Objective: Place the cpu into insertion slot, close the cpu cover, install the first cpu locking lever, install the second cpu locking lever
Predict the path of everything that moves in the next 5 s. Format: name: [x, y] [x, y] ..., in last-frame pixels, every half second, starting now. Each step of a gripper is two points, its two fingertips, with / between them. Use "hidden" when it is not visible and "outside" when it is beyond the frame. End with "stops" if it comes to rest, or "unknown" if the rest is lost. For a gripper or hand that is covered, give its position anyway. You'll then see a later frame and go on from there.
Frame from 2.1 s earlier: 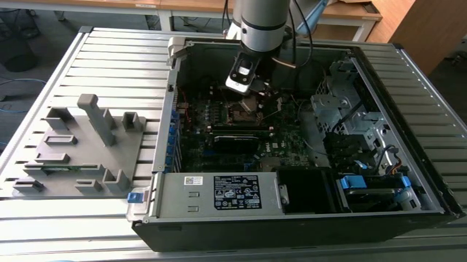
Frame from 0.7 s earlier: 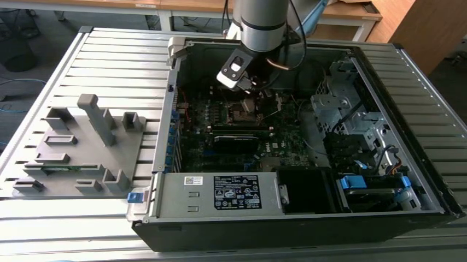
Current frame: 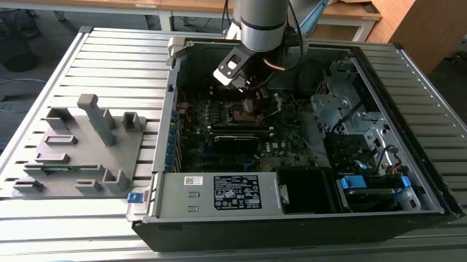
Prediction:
gripper: [259, 113]/[254, 100] [258, 114]/[255, 100] [258, 114]/[255, 101] [256, 114]/[253, 101] [256, 115]/[253, 101] [255, 115]/[252, 101] [253, 114]/[250, 101] [252, 116]/[249, 102] [251, 117]/[249, 104] stops

